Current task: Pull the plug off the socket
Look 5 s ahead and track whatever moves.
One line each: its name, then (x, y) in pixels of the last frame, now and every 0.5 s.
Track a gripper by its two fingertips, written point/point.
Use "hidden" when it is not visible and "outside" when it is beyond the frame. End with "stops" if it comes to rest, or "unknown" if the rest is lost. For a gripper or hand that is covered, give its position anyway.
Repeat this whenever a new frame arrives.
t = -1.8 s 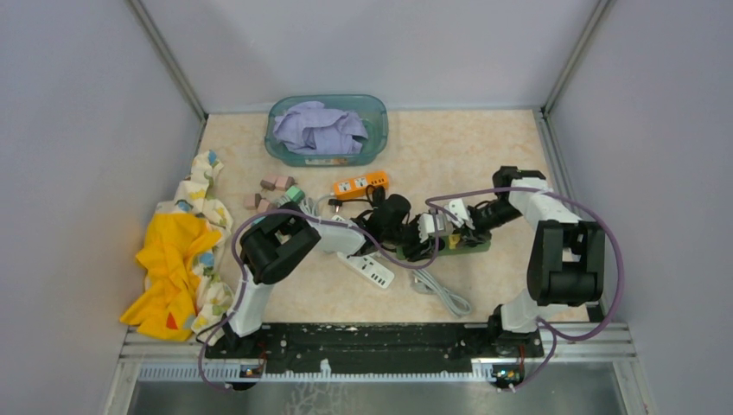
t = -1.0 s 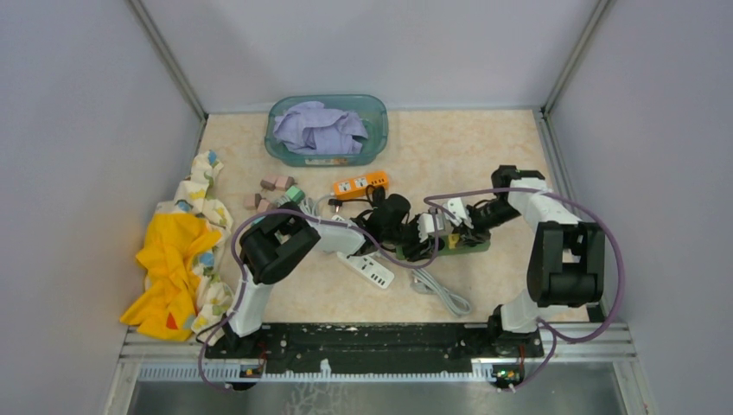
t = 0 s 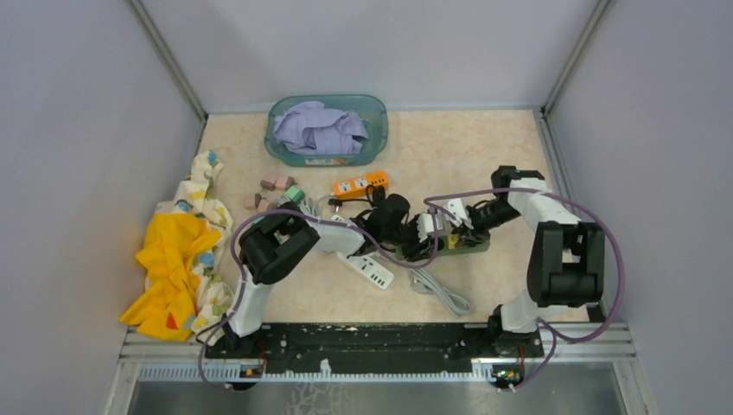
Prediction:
yellow plug: (455, 241) (453, 239) (452, 238) (456, 239) (459, 242) (456, 236) (456, 237) (455, 245) (463, 229) (456, 223) (447, 229)
robot's left gripper: (432, 241)/(434, 256) (431, 241)/(434, 256) (430, 241)/(433, 256) (431, 241)/(433, 255) (433, 241)/(436, 256) (435, 237)/(437, 252) (435, 241)/(437, 255) (435, 239)/(438, 253) (426, 235)/(432, 256) (405, 229)/(415, 256) (387, 228)/(402, 246)
robot's right gripper: (452, 245)/(450, 237) (452, 246)/(450, 238) (451, 242)/(450, 234) (450, 246)/(448, 238) (455, 246)/(454, 238) (455, 238)/(455, 230) (452, 243)/(451, 235) (455, 246)/(454, 238) (458, 234)/(458, 226) (456, 217)/(457, 210) (447, 219)/(448, 216)

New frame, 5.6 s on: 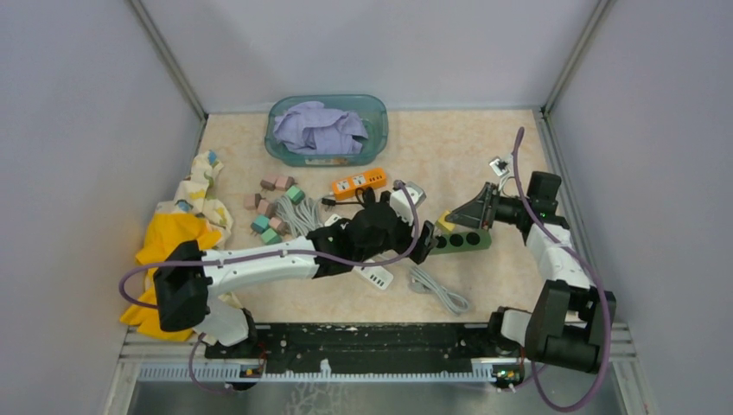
robot's left gripper: (409, 219)/(436, 240) (412, 216)/(438, 237) (408, 217)/(435, 236) (410, 210)/(439, 229) (411, 213)/(440, 234) (413, 220)/(439, 243) (414, 221)/(441, 242) (421, 214)/(448, 230) (432, 222)/(446, 230) (399, 231)/(413, 238) (313, 212)/(326, 209)

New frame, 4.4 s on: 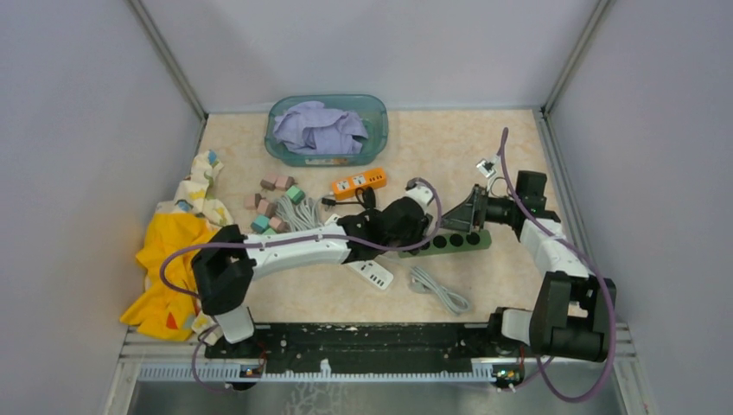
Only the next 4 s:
robot's left gripper: (409, 229)/(423, 237) (325, 213)/(338, 212) (275, 213)/(285, 204) (269, 215)/(277, 203) (263, 214)/(279, 191) (299, 201)/(311, 194) (305, 201)/(313, 209) (281, 166)/(297, 179) (272, 153)/(289, 168)
robot's right gripper: (436, 222)/(440, 217) (436, 223)/(442, 217) (437, 223)/(444, 216) (437, 223)/(444, 216) (437, 224)/(445, 217) (449, 220)/(460, 208) (453, 220)/(464, 199) (471, 183)/(501, 155) (481, 165)/(520, 143)

